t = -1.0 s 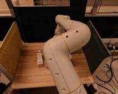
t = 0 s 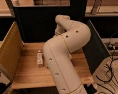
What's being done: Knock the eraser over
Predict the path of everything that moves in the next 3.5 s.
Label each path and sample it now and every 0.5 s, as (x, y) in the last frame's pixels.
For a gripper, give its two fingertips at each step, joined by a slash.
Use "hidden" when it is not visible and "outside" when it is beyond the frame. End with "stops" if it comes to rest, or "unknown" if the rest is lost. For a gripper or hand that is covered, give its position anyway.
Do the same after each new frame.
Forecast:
robot's right gripper: (54, 44)/(61, 39) (54, 44)/(61, 39) (56, 43)/(59, 41) (54, 46)/(55, 45) (56, 49)/(57, 49) (57, 53)/(58, 53) (54, 57)/(54, 57) (48, 57)/(48, 57)

